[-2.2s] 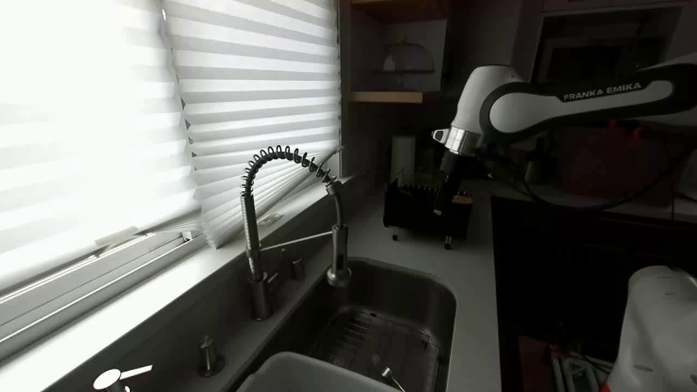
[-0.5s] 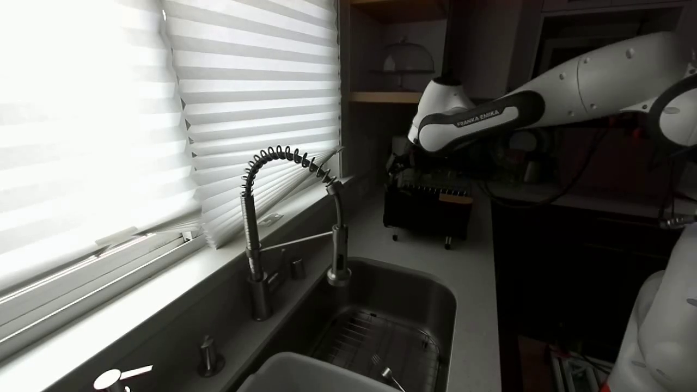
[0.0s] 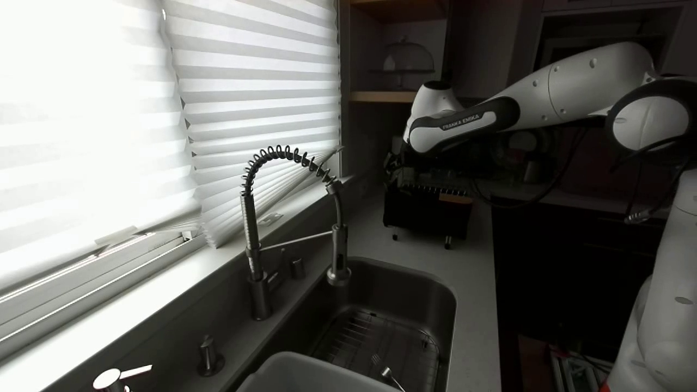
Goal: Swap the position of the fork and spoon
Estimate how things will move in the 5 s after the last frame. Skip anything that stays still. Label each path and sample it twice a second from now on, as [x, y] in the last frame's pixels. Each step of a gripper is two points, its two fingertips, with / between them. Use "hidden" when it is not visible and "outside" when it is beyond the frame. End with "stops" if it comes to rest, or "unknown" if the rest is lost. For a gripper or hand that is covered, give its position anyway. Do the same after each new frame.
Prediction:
metal fork: hidden hidden hidden hidden [384, 185] [390, 178] [399, 165] [406, 163] [410, 170] [415, 177] [415, 186]
gripper: [414, 180]/[390, 179] [406, 182]/[383, 182] [395, 188]/[376, 188] [387, 189]/[382, 189] [387, 184]/[386, 185] [388, 171]/[387, 171] [395, 151]/[394, 151] [405, 153]/[404, 153] [412, 164]/[410, 164] [414, 171]/[413, 171] [416, 179]/[414, 179]

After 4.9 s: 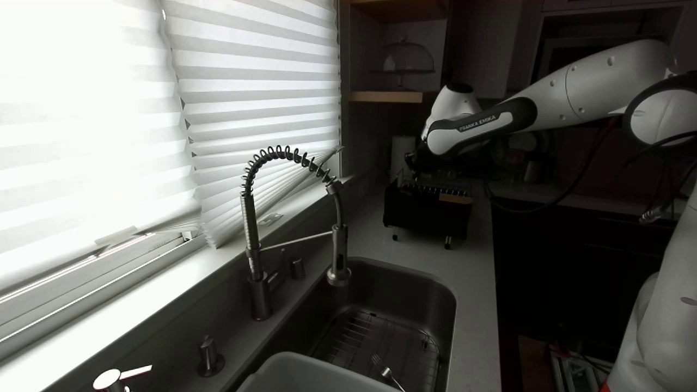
gripper: [416, 178]/[414, 178] [422, 183]/[408, 180] [423, 186]/[399, 182] [417, 185]/[393, 183] [412, 188]/[389, 186] [409, 190]/[394, 190] [405, 188]/[402, 188] [403, 188]/[403, 188] [410, 183]/[410, 183] [419, 176]/[414, 176] [417, 186]/[399, 184]

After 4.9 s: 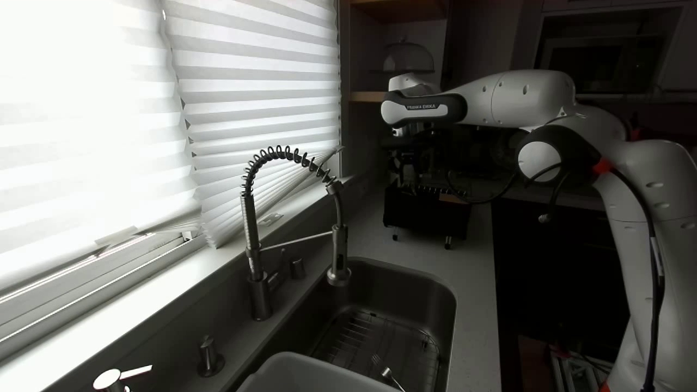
metal spoon: hidden hidden hidden hidden hidden hidden hidden [413, 182] [413, 168] [408, 162] [401, 167]
gripper: [419, 183]/[404, 183] [413, 186]/[392, 181] [416, 194]/[397, 188] [412, 201]/[400, 197] [409, 200]/[404, 198] [408, 193]/[406, 192] [408, 188]/[408, 187] [409, 176]/[408, 175] [410, 157]/[410, 156] [402, 149]/[401, 148] [395, 158]/[394, 158]

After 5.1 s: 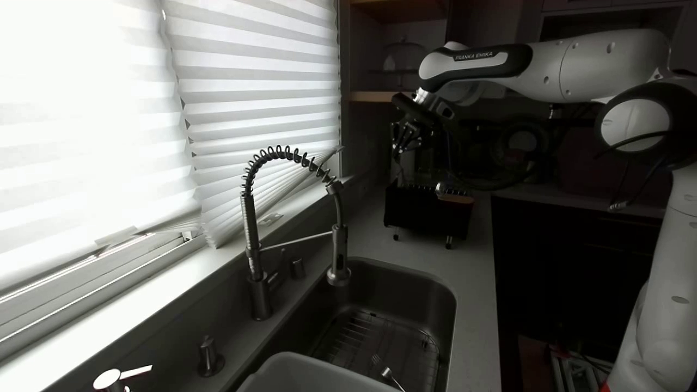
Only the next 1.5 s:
metal spoon: [400, 168] [396, 172] [388, 182] [384, 187]
gripper: [394, 158]/[394, 158] [391, 164]/[391, 163] [397, 170]/[387, 162] [417, 165]/[397, 151]

